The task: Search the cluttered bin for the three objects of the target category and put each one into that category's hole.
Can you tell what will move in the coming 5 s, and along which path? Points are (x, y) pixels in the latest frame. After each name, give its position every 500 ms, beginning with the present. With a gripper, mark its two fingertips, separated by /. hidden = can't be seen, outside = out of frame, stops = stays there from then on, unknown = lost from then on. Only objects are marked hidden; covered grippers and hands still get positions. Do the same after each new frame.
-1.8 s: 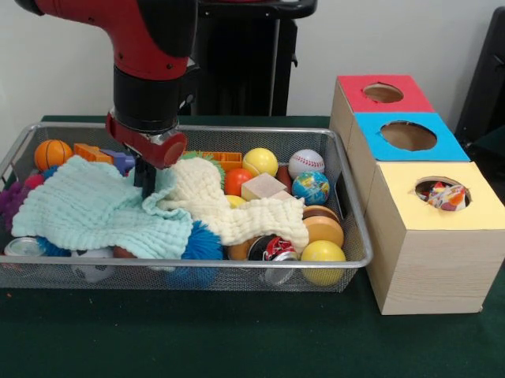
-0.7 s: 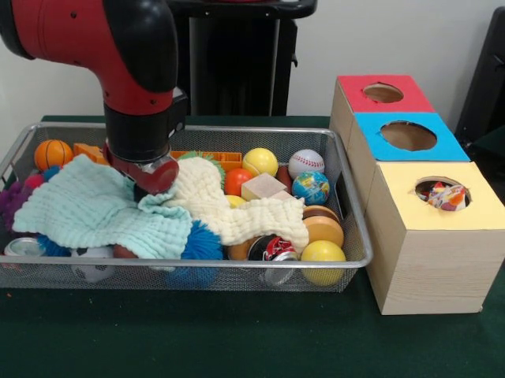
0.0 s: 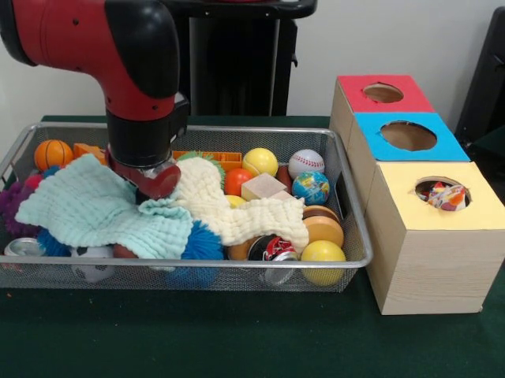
mint green cloth: (107, 209) (112, 208) (113, 205) (115, 200) (126, 192) (158, 171) (175, 164) (178, 167) (181, 168) (186, 169) (197, 163)
cream cloth: (227, 206) (227, 206) (227, 206) (227, 206) (227, 206) (235, 205) (241, 205) (243, 205) (244, 205) (246, 205) (250, 206)
gripper: (141, 220)/(141, 220) (142, 229)/(142, 229) (143, 196)/(143, 196) (123, 155)/(123, 155) (162, 148)/(162, 148) (200, 136)/(200, 136) (218, 126)/(218, 126) (224, 138)/(224, 138) (226, 141)/(226, 141) (237, 142)/(237, 142) (239, 118)/(239, 118)

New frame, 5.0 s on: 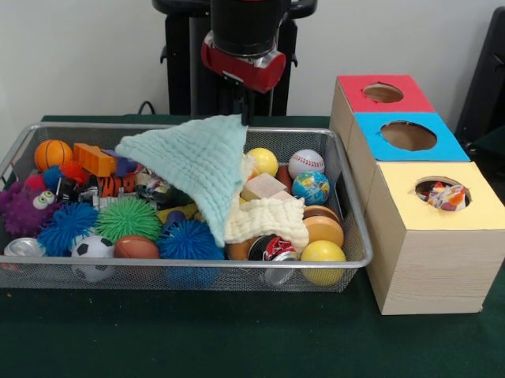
mint green cloth: (197, 163) (230, 154) (230, 162) (227, 169) (223, 172) (220, 172) (221, 172) stops
cream cloth: (250, 206) (257, 213) stops
gripper: (238, 121)/(238, 121) (261, 110)/(261, 110) (267, 113)/(267, 113) (252, 132)/(252, 132) (244, 141)/(243, 141) (254, 149)/(230, 137) (243, 142)/(219, 130) (228, 117)/(204, 104) (217, 117)/(191, 104) (174, 145)/(151, 130) (148, 167)/(127, 152)

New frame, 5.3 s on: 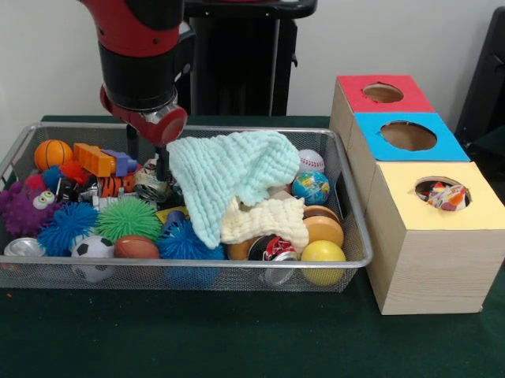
gripper: (154, 175)/(132, 159) (168, 182)/(146, 168) (160, 193)/(138, 179) (146, 197)/(126, 182) (145, 198)/(125, 183) (137, 204)/(117, 189) (121, 211)/(99, 197) (111, 208)/(89, 193) (119, 216)/(97, 202) (117, 208)/(94, 194) (114, 195)/(90, 180)

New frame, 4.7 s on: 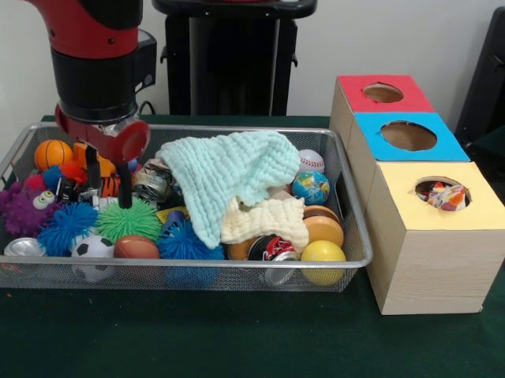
gripper: (116, 203)/(93, 189) (116, 193)/(92, 178) (135, 192)/(110, 179) (148, 190)/(124, 176) (152, 186)/(129, 173) (143, 160)/(118, 147) (133, 141)/(107, 127) (134, 139)/(109, 126) (138, 140)/(113, 127) (143, 147)/(118, 134) (147, 152)/(123, 139)

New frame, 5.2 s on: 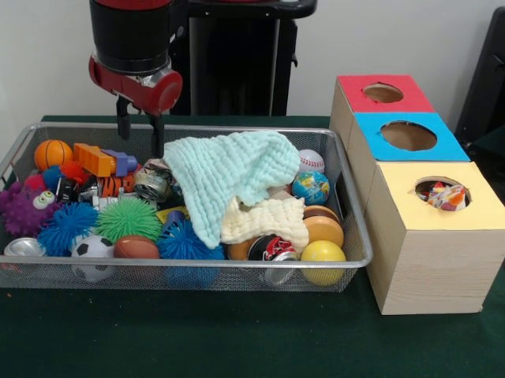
gripper: (148, 153)/(123, 140) (150, 155)/(125, 142) (153, 158)/(129, 146) (153, 158)/(129, 146) (154, 159)/(130, 146) (154, 159)/(129, 146) (153, 165)/(129, 152) (155, 168)/(131, 155) (154, 166)/(130, 153) (138, 148)/(113, 135) (136, 146)/(111, 133)

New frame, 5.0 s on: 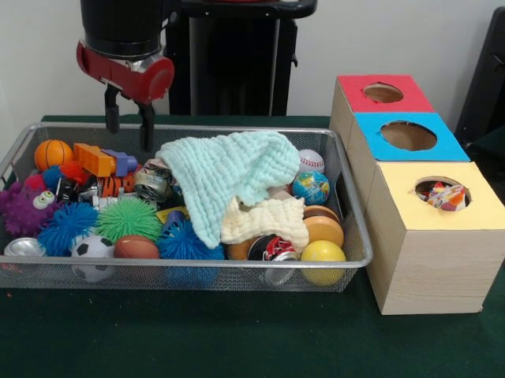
gripper: (136, 146)/(111, 133) (138, 148)/(113, 135) (142, 150)/(117, 137) (149, 160)/(124, 147) (153, 168)/(129, 155) (157, 175)/(133, 162) (162, 179)/(138, 167) (159, 188)/(135, 176) (159, 200)/(136, 187) (158, 201)/(135, 189) (153, 197)/(129, 184)

